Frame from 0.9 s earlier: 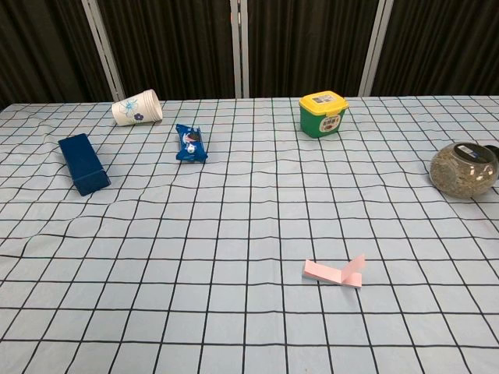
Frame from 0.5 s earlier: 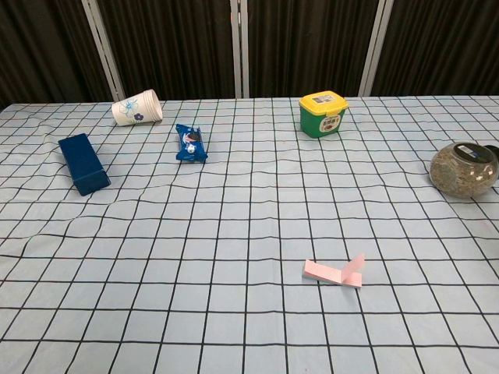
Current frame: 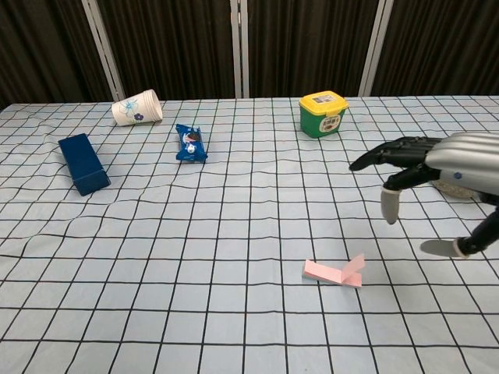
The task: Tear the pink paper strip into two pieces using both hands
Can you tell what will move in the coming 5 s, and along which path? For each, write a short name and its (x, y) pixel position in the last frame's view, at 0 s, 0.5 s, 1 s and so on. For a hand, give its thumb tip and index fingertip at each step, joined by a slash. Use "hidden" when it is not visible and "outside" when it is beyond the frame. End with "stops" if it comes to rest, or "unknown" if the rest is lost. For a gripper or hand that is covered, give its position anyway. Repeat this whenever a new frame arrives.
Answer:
pink and blue sticky note pad: (332, 275) (332, 275) (332, 275) (332, 275) (328, 275) (312, 263) (260, 215) (231, 185) (225, 178) (221, 174) (220, 178)
pink paper strip: (348, 270) (348, 270) (348, 270) (348, 272) (344, 269) (322, 233) (268, 179) (239, 148) (234, 142) (231, 141) (230, 147)
left robot hand: outside outside outside outside outside outside (77, 206)/(115, 135) (118, 207)/(145, 155) (166, 208)/(181, 169) (197, 207)/(204, 172) (207, 201)/(209, 175)
right robot hand: (421, 247)/(391, 223) (390, 266)/(369, 249) (370, 275)/(356, 263) (365, 269)/(358, 262) (352, 261)/(353, 257) (323, 218)/(322, 215) (271, 166)/(270, 162) (242, 135)/(242, 132) (236, 129)/(238, 126) (235, 129)/(237, 125) (235, 134)/(236, 130)

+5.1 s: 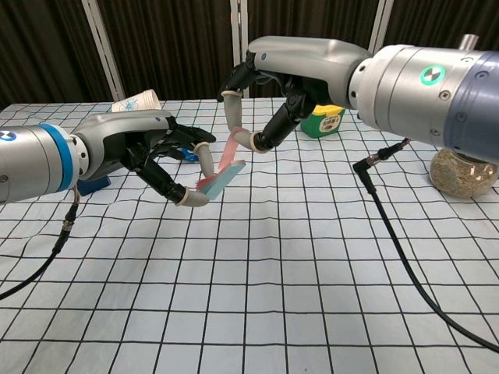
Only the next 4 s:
pink and blue sticky note pad: (221, 179) (218, 179) (218, 176) (224, 166) (221, 163) (210, 161) (187, 166) (143, 169) (175, 201)
pink paper strip: (230, 148) (228, 149) (232, 146) (230, 145) (236, 139) (246, 136) (266, 133) (330, 135) (352, 194)
left robot hand: (208, 199)/(210, 175) (211, 199)/(211, 179) (207, 192)/(203, 182) (210, 182)/(201, 175) (207, 179)/(199, 173) (198, 175)/(189, 170) (175, 181)/(168, 175) (131, 178)/(124, 173) outside
right robot hand: (235, 136)/(236, 131) (232, 137)/(233, 132) (238, 134)/(240, 130) (236, 136)/(238, 132) (242, 132)/(243, 129) (254, 131)/(254, 127) (275, 116)/(276, 112) (341, 120)/(339, 116) (405, 61)/(420, 33)

